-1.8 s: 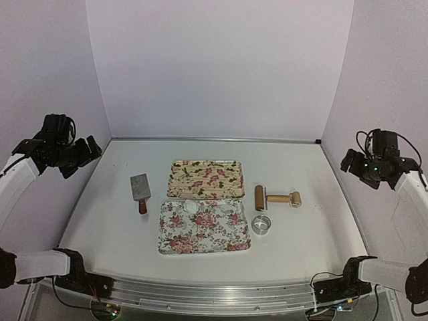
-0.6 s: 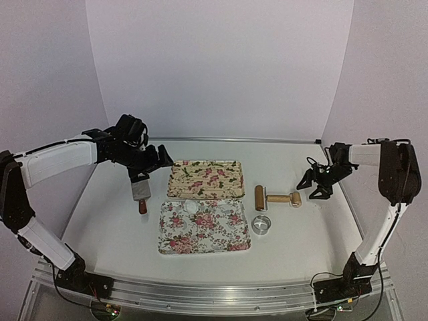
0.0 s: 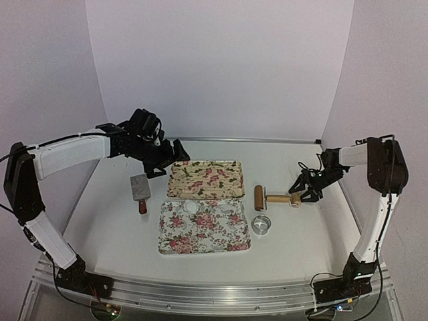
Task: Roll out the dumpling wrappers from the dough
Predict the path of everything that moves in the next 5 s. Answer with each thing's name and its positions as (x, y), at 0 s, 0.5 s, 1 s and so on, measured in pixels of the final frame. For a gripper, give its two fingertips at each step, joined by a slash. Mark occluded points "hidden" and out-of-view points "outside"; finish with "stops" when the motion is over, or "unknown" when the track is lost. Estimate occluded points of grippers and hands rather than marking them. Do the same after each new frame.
wooden dough roller: (275, 199) (270, 198) (281, 189) (279, 169) (274, 158) (282, 158) (285, 158) (276, 173) (263, 193) (255, 202) (255, 200)
left gripper: (166, 173)/(189, 159) (195, 168)/(218, 158) (237, 169)/(247, 165) (266, 174)/(258, 163) (279, 174)/(265, 155) (287, 170)/(275, 154) (291, 167)/(284, 159) (281, 181)/(277, 177) (266, 200)/(262, 195) (257, 207)/(253, 202) (253, 203)/(250, 199)
right gripper: (289, 192)/(299, 201) (287, 191)/(294, 198) (281, 172)/(288, 179) (279, 143)/(287, 154) (280, 129)/(290, 142) (281, 128)/(291, 141) (281, 128)/(291, 141) (280, 146)/(290, 157) (274, 171)/(284, 180) (261, 187)/(271, 196) (252, 188)/(264, 196)

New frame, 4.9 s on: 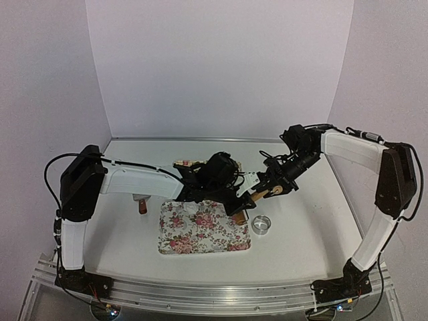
wooden dough roller: (254, 202) (257, 194) (259, 187) (248, 186) (222, 182) (204, 186) (199, 188) (198, 192) (198, 195) stops
left gripper: (255, 206)/(253, 201) (242, 192)/(241, 189) (228, 179)/(228, 176) (178, 173)/(187, 168) (155, 184)/(174, 177) (158, 192)/(175, 187) (159, 200)/(171, 197) (159, 208)/(168, 206) (159, 213)/(167, 211) stops
right gripper: (251, 189)/(263, 198) (257, 183)/(267, 190) (262, 177)/(270, 183) (251, 176)/(259, 181) (225, 170)/(234, 176) (208, 174)/(216, 180) (203, 177)/(210, 183) (202, 181)/(209, 187) (202, 185)/(209, 190) stops

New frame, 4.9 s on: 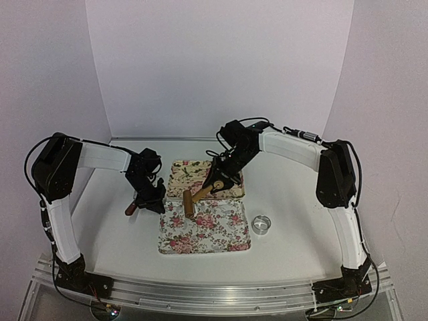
wooden dough roller: (198, 197) (198, 198) (198, 199) (198, 199) (198, 200) (198, 200) (197, 201) (198, 201) (202, 201) (207, 201) (210, 201)
right gripper: (202, 187)/(210, 193) (202, 188)/(210, 194) (201, 189)/(209, 195) (202, 189)/(210, 195) (202, 190)/(210, 195) (201, 191)/(210, 196) (201, 191)/(209, 196) (202, 192)/(210, 196) (206, 192)/(215, 197) (212, 192)/(220, 198) (216, 192)/(224, 198)

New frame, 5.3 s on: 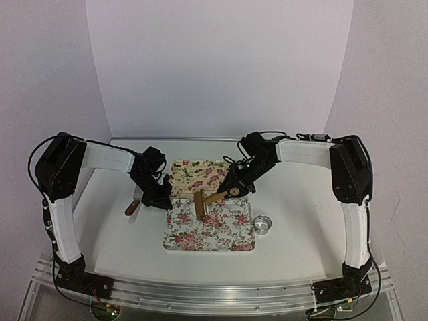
wooden dough roller: (211, 201) (213, 201) (214, 201) (216, 201) (217, 201) (217, 201) (218, 200) (220, 199) (222, 197) (234, 198) (236, 202)
white floral tray: (209, 225) (209, 225) (208, 225) (208, 225) (208, 225) (207, 225) (206, 224) (203, 223) (201, 222) (200, 221) (203, 225)
right gripper: (217, 192)/(225, 199) (218, 193)/(226, 199) (220, 193)/(228, 199) (221, 193)/(229, 199) (222, 193)/(230, 199) (223, 192)/(231, 199) (224, 192)/(232, 199) (226, 191)/(234, 197) (228, 190)/(236, 196) (238, 189)/(246, 193) (238, 192)/(247, 193)

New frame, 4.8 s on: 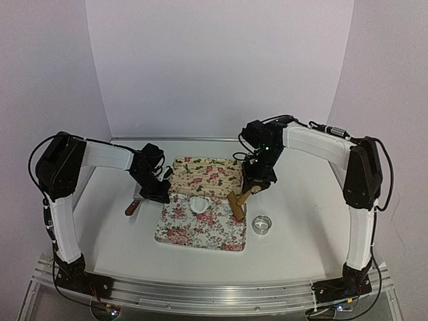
wooden dough roller: (241, 202) (230, 202) (219, 203) (213, 203) (213, 205) (214, 207) (211, 209) (207, 211) (203, 214) (193, 221) (177, 239)
white floral tray: (203, 222) (204, 228) (205, 234) (205, 234) (205, 234) (204, 235) (201, 237) (197, 239) (194, 241) (195, 241) (198, 242)
white dough piece: (199, 205) (201, 210) (204, 215) (205, 216) (205, 216) (204, 217) (201, 218) (197, 220) (194, 223) (196, 222) (203, 222)
left gripper: (166, 204)/(170, 202) (170, 206)/(174, 204) (175, 207)/(178, 205) (175, 207)/(178, 205) (174, 208)/(178, 206) (174, 209)/(177, 207) stops
right gripper: (242, 192)/(251, 193) (231, 191)/(240, 193) (220, 190)/(230, 193) (214, 191)/(223, 194) (215, 194)/(224, 196) (216, 196)/(225, 198) (213, 198)/(222, 200) (209, 200)/(219, 202) (206, 201)/(215, 204) (197, 209)/(206, 212) (182, 226)/(191, 229)

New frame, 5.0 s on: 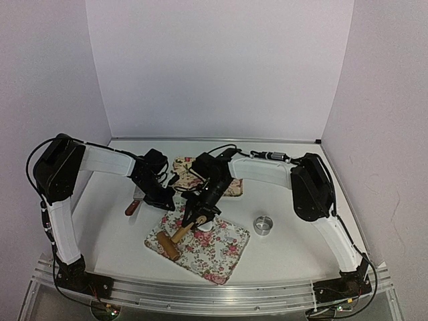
wooden dough roller: (177, 239) (192, 219) (202, 211) (209, 209) (209, 211) (207, 212) (205, 213) (203, 214) (201, 214) stops
white dough piece: (203, 222) (202, 222) (201, 221) (199, 221) (200, 223) (199, 223) (198, 224) (197, 224) (195, 224) stops
right gripper: (182, 226)/(191, 229) (194, 206)/(204, 210) (203, 198)/(213, 202) (211, 198)/(220, 201) (211, 201)/(221, 203) (209, 201)/(218, 204) (207, 202)/(216, 205) (205, 203)/(214, 206) (203, 203)/(212, 206) stops

